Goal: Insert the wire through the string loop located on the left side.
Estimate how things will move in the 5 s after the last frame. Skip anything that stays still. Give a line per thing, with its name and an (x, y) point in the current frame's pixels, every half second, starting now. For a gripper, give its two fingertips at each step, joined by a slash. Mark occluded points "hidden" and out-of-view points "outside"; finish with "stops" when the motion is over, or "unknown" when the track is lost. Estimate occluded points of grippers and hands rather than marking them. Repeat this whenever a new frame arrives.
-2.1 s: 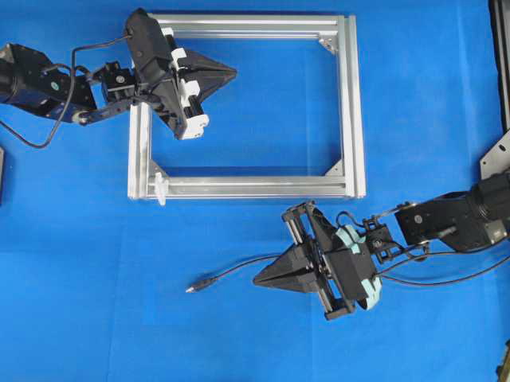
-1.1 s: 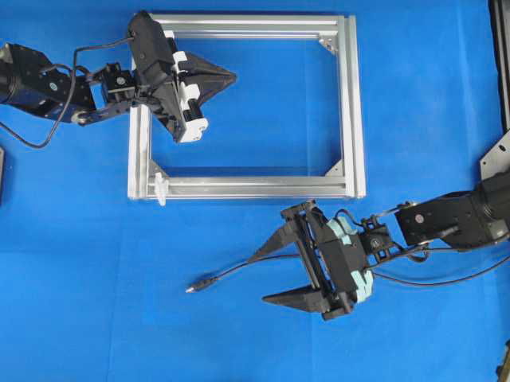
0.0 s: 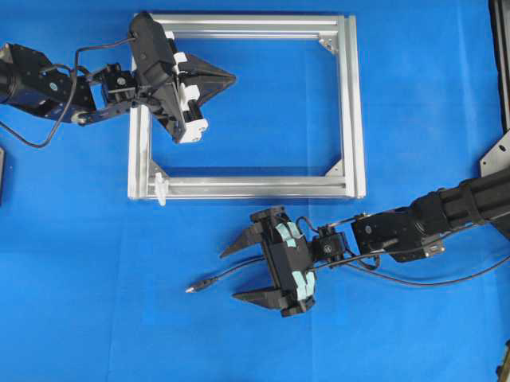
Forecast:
black wire with plug: (351, 267) (349, 268) (348, 268) (353, 269) (357, 269) (357, 269) (357, 269) (356, 265) (355, 224) (356, 218) (344, 208)
robot's right gripper: (233, 303)/(222, 258) (224, 285)/(221, 272) (221, 275)/(221, 274) (231, 269)/(230, 268) (238, 266)/(238, 265) (238, 266)/(238, 264) (238, 266)/(238, 264) (237, 257)/(237, 256) (241, 185)/(241, 184) (241, 176)/(241, 175) (219, 177)/(219, 176)

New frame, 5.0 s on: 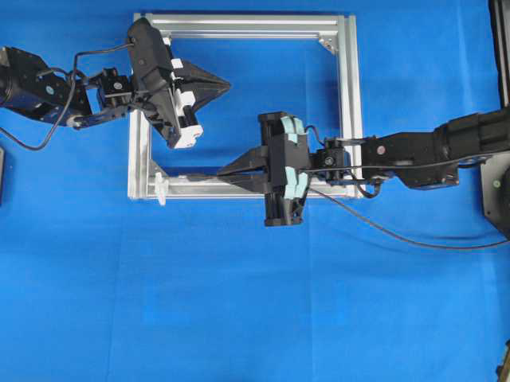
black wire with plug: (344, 208) (337, 205) (336, 207) (336, 207) (336, 207) (336, 207) (326, 212) (317, 217) stops
robot's left gripper: (223, 90)/(224, 93) (223, 90)/(224, 93) (223, 90)/(224, 93) (223, 90)/(224, 93) (223, 90)/(224, 93) (223, 90)/(224, 93) (223, 91)/(224, 94) (224, 91)/(225, 94) (220, 92)/(221, 95) (171, 91)/(172, 94) (124, 100)/(125, 103)
robot's right gripper: (219, 177)/(219, 176) (207, 178)/(207, 177) (205, 182)/(205, 181) (205, 182)/(205, 181) (205, 182)/(205, 181) (205, 183)/(205, 181) (183, 184)/(183, 183) (161, 184)/(161, 183) stops

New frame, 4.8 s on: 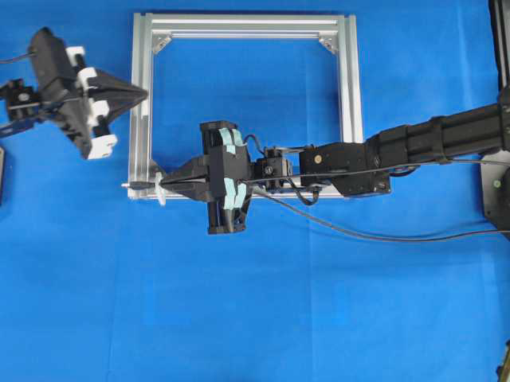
robot's left gripper: (139, 98)/(140, 101) (122, 117)/(123, 121) (117, 175)/(116, 179) (117, 172)/(115, 187) (123, 158)/(116, 211) (136, 167)/(131, 216) (137, 166)/(132, 216) (136, 179)/(134, 203) (136, 187)/(136, 195) (136, 187)/(136, 195) (128, 187)/(127, 194)
robot's right gripper: (161, 185)/(161, 184) (161, 185)/(161, 183) (161, 185)/(161, 184) (161, 185)/(161, 184) (161, 185)/(161, 184) (161, 185)/(161, 184) (161, 185)/(161, 184) (161, 185)/(161, 184) (162, 185)/(162, 184) (164, 201)/(165, 167) (164, 209)/(166, 157)

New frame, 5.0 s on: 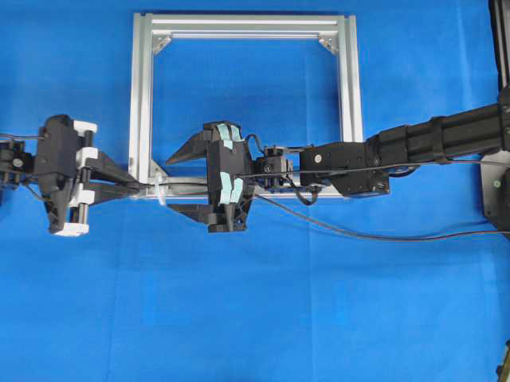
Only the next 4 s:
black wire with plug: (312, 220) (296, 236) (283, 231) (270, 226) (269, 225) (274, 227) stops
robot's left gripper: (128, 187)/(127, 194) (91, 182)/(90, 189) (42, 176)/(40, 184) (29, 170)/(27, 179) (31, 169)/(29, 178) (42, 147)/(27, 204) (42, 145)/(28, 201) stops
robot's right gripper: (164, 209)/(166, 157) (164, 208)/(167, 157) (164, 206)/(167, 155) (163, 204)/(167, 153) (163, 204)/(167, 152) (163, 204)/(167, 152) (164, 201)/(168, 147) (178, 193)/(182, 135) (196, 188)/(200, 128)

